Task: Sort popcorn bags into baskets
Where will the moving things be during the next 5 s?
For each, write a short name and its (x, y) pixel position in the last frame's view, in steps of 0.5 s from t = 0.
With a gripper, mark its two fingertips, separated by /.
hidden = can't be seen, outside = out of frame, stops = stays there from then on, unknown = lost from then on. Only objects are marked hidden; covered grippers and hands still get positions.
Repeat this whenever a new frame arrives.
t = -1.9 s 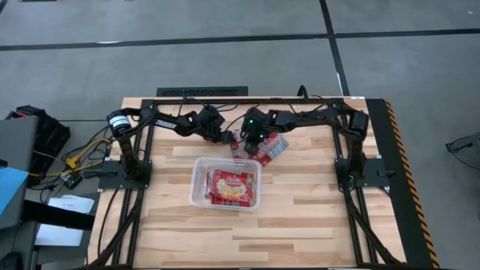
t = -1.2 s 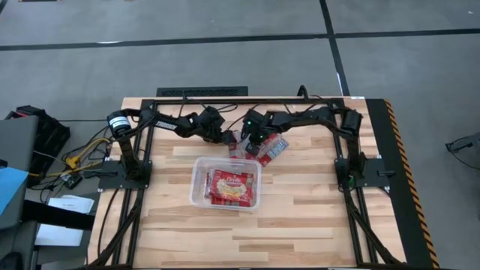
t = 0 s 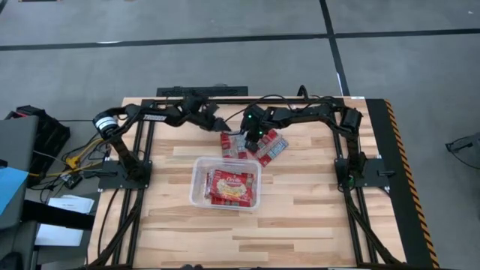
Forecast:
red popcorn bag: (239, 145) (239, 145) (239, 145) (240, 145) (240, 139) (240, 131) (238, 131) (241, 132) (241, 133) (244, 133) (243, 128)
red popcorn bag: (268, 148) (268, 148) (268, 148) (269, 147) (272, 145) (276, 143) stops
robot's left gripper: (227, 128)/(231, 129) (221, 124)/(225, 127) (221, 129)/(227, 134) (226, 134)/(231, 138) (227, 135)/(232, 139) (232, 144)/(236, 144) (215, 121)/(223, 124) (223, 131)/(231, 132) (229, 135)/(237, 136) (233, 134)/(233, 134) (236, 122)/(236, 122)
robot's right gripper: (245, 141)/(245, 141) (245, 142)/(246, 141) (249, 147)/(249, 147) (247, 160)/(247, 159) (246, 141)/(246, 141) (245, 126)/(246, 125) (248, 124)/(248, 123) (249, 127)/(249, 126) (244, 133)/(244, 133) (246, 132)/(246, 132) (262, 107)/(262, 107)

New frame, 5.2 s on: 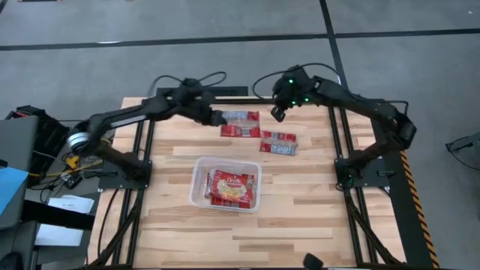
red popcorn bag: (241, 124) (234, 155) (228, 180) (230, 181) stops
red popcorn bag: (278, 143) (278, 143) (278, 143) (278, 143) (278, 143) (277, 143) (265, 144) (259, 146) (244, 146) (243, 145) (245, 141)
robot's left gripper: (228, 121)/(228, 121) (208, 157)/(208, 157) (216, 178)/(216, 178) (214, 174)/(220, 178) (208, 139)/(217, 144) (208, 125)/(215, 126) (223, 137)/(230, 137) (224, 136)/(231, 137) (226, 140)/(233, 141) (229, 145)/(235, 145) (235, 137)/(235, 137)
robot's right gripper: (271, 103)/(271, 103) (275, 106)/(275, 105) (275, 107)/(275, 106) (277, 110)/(278, 108) (283, 125)/(284, 124) (292, 141)/(294, 140) (270, 143)/(271, 142) (275, 143)/(277, 142) (257, 145)/(259, 143) (251, 141)/(252, 139) (258, 124)/(260, 122)

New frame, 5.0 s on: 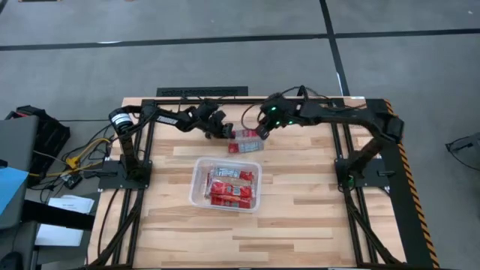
red popcorn bag: (245, 141) (247, 122) (222, 164) (226, 173) (230, 181) stops
robot's left gripper: (235, 137)/(235, 137) (235, 117)/(235, 117) (211, 160)/(211, 160) (217, 175)/(217, 175) (217, 166)/(221, 169) (218, 153)/(222, 156) (189, 99)/(188, 111) (171, 112)/(164, 125) (181, 128)/(174, 136) (185, 137)/(179, 146) (187, 151)/(184, 163)
robot's right gripper: (258, 124)/(260, 122) (284, 108)/(286, 106) (287, 111)/(289, 109) (287, 112)/(289, 110) (289, 114)/(291, 112) (283, 108)/(285, 106) (317, 110)/(318, 107) (338, 117)/(338, 114) (336, 119)/(335, 117) (320, 131)/(318, 130) (306, 144)/(306, 141)

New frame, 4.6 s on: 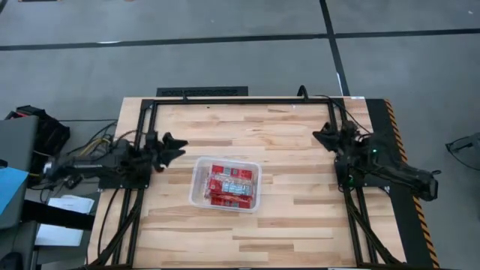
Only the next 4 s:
robot's left gripper: (187, 141)/(184, 150) (188, 155)/(186, 167) (190, 164)/(185, 176) stops
robot's right gripper: (314, 135)/(313, 133) (305, 147)/(304, 144) stops

